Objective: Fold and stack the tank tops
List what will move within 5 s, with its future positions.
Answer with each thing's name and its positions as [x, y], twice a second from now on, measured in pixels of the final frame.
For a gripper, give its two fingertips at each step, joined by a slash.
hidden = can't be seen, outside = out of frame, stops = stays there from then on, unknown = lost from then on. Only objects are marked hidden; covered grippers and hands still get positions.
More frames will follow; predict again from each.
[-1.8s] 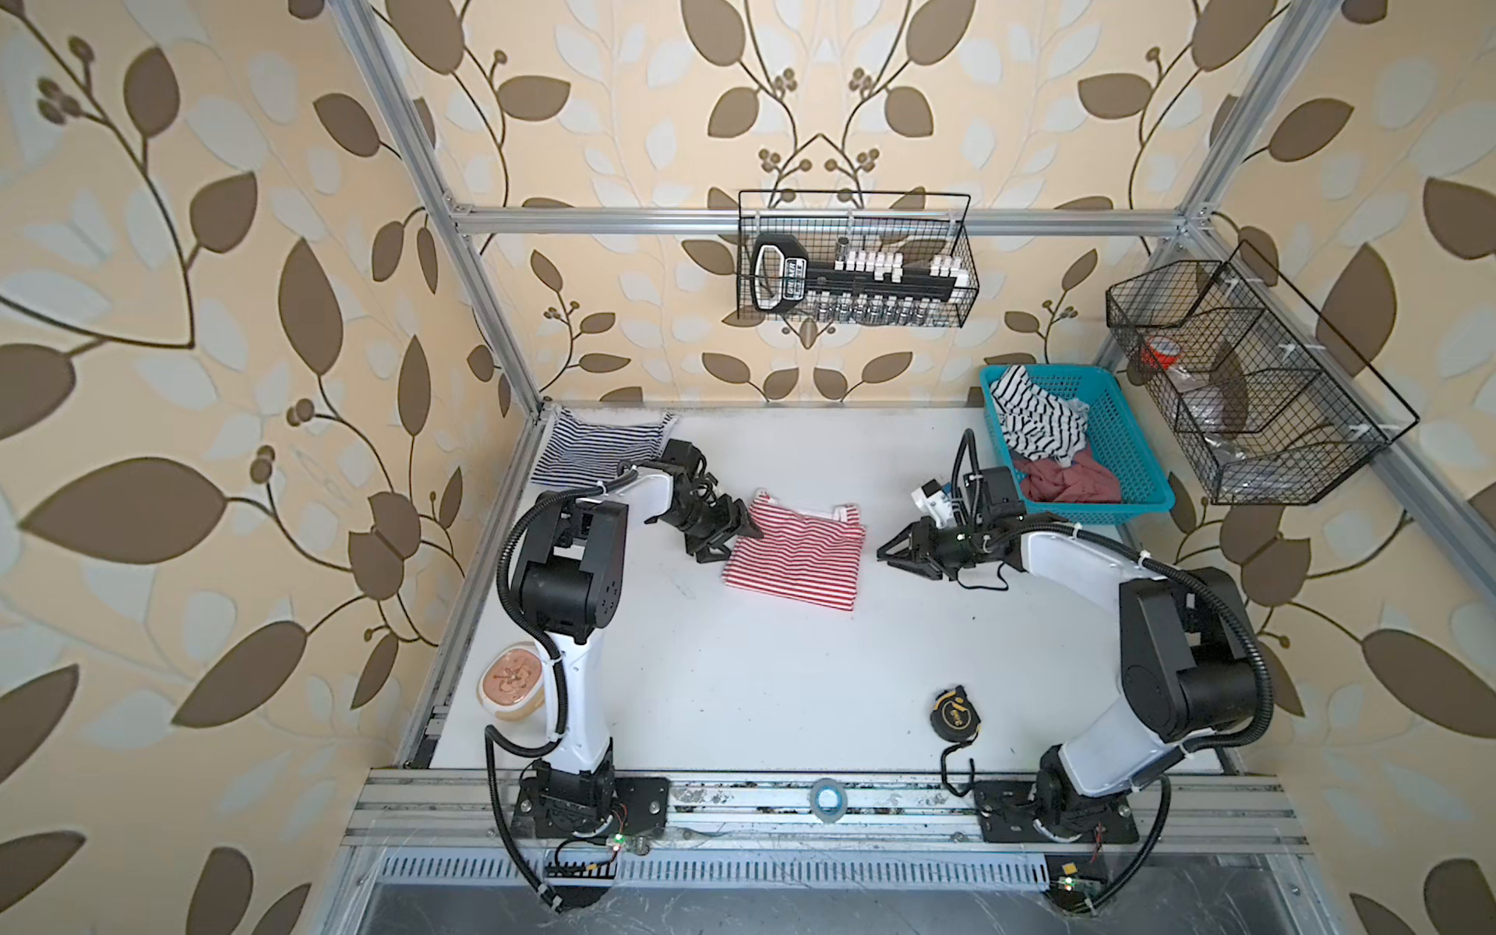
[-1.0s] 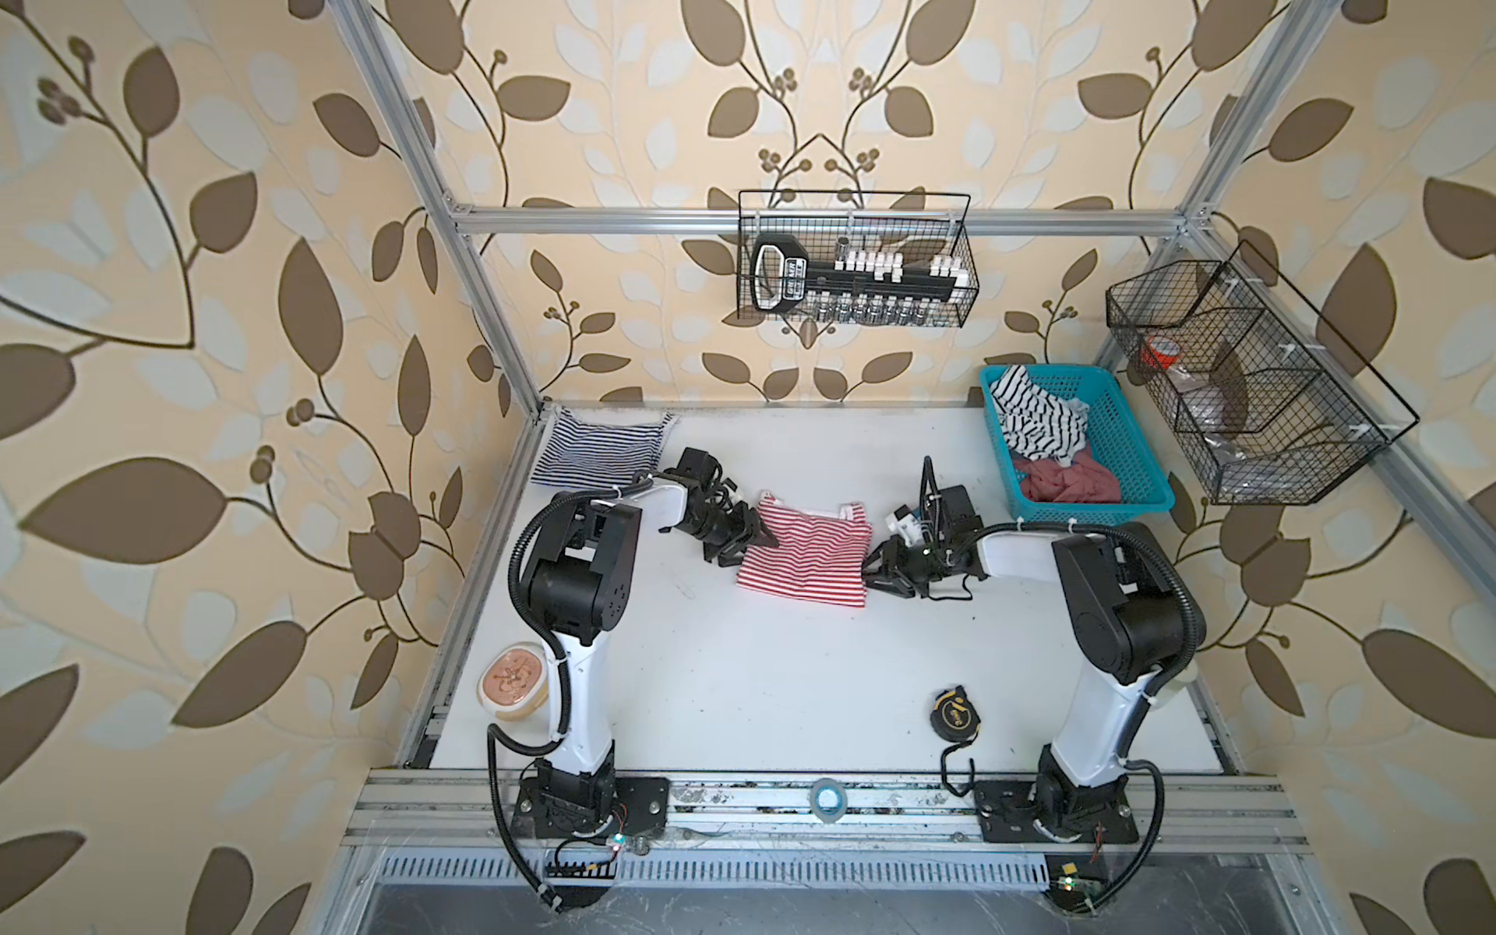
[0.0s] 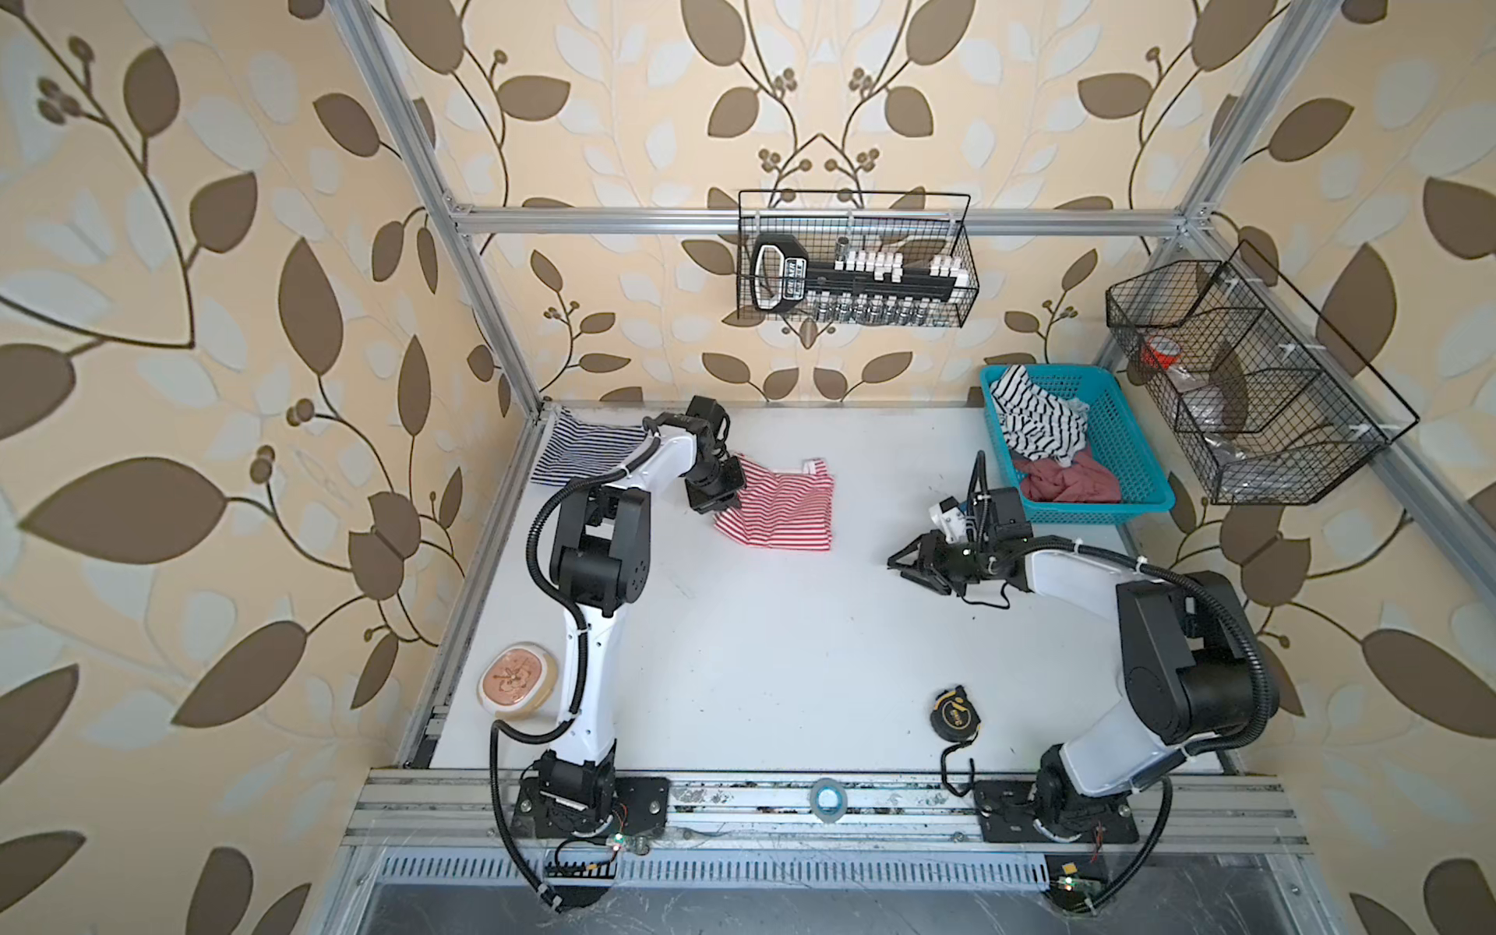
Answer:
red and white striped tank top: [776, 505] [733, 468] [698, 448] [656, 433] [638, 421] [619, 423] [614, 439] [617, 448] stops
robot's left gripper: [736, 506]/[737, 506] [696, 457]/[697, 456] [667, 439]/[668, 439] [630, 417]/[631, 417] [623, 400]/[624, 400] [581, 415]/[582, 415] [585, 452]/[587, 452] [564, 464]/[588, 456] [569, 482]/[590, 470] [565, 482]/[587, 464] [576, 489]/[583, 483]
robot's right gripper: [889, 562]/[901, 573] [889, 571]/[900, 581] [884, 576]/[895, 586] [867, 573]/[878, 583] [856, 571]/[866, 580] [844, 570]/[853, 579] [830, 568]/[840, 576] stops

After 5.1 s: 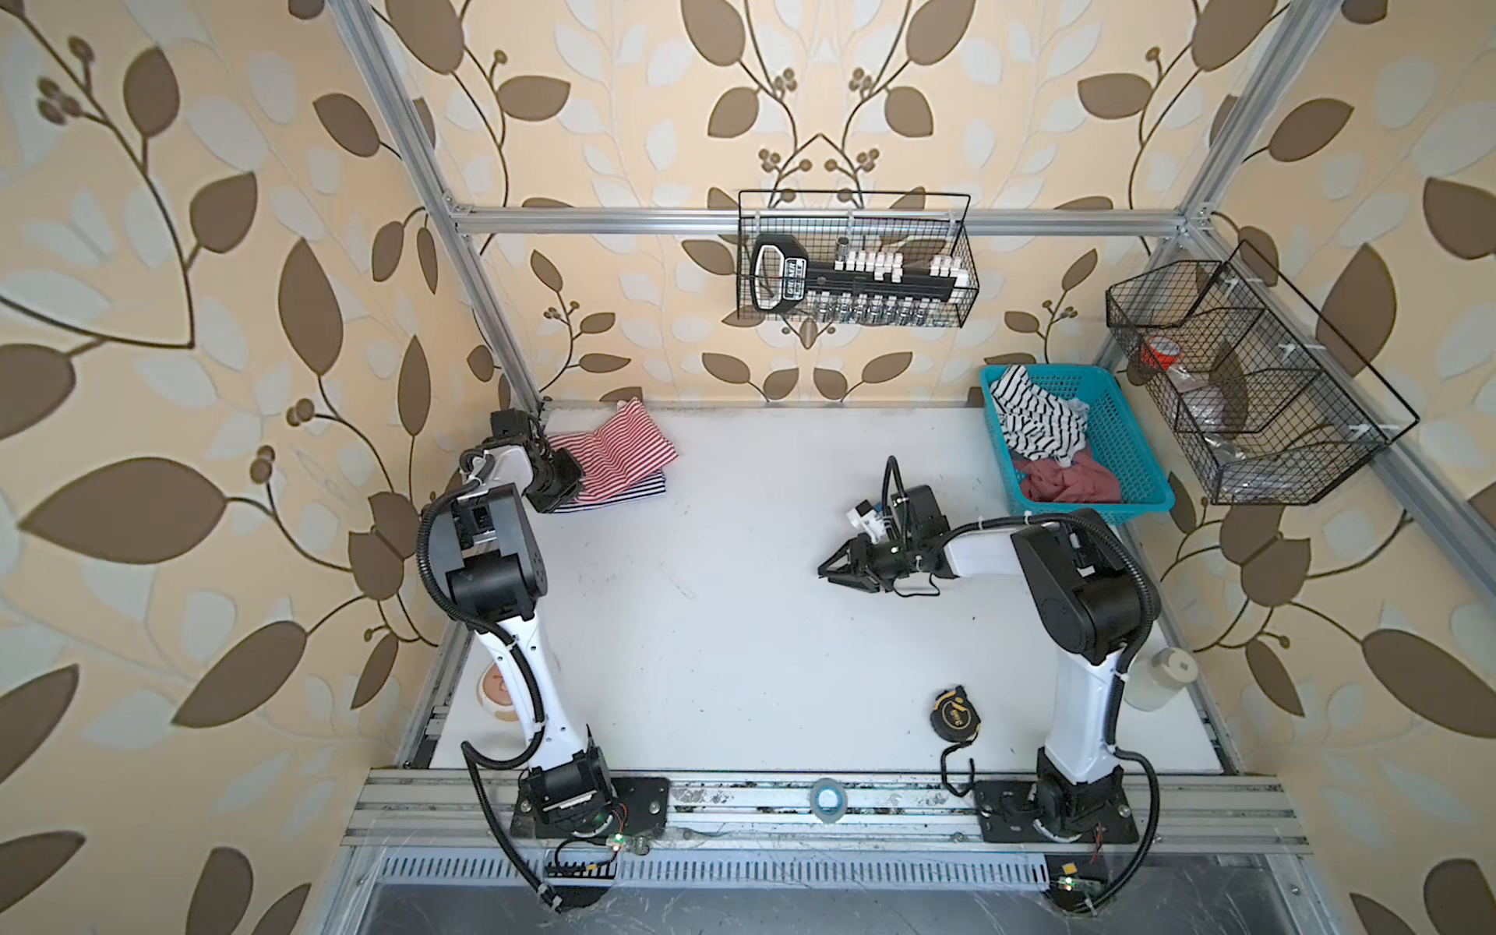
robot's left gripper: [580, 487]/[581, 486] [577, 480]/[577, 480] [564, 443]/[565, 442] [569, 493]/[570, 493] [543, 495]/[570, 478] [537, 443]/[564, 418] [583, 468]/[604, 444] [608, 469]/[633, 453] [599, 476]/[642, 459] [556, 396]/[615, 384] [580, 555]/[636, 542]
robot's right gripper: [820, 573]/[830, 581] [821, 574]/[830, 581] [821, 574]/[830, 581] [821, 575]/[830, 582] [821, 576]/[830, 583] [840, 582]/[852, 589] [843, 582]/[856, 589] [845, 585]/[858, 592] [847, 584]/[861, 592] [952, 464]/[996, 470] [976, 555]/[1033, 561]

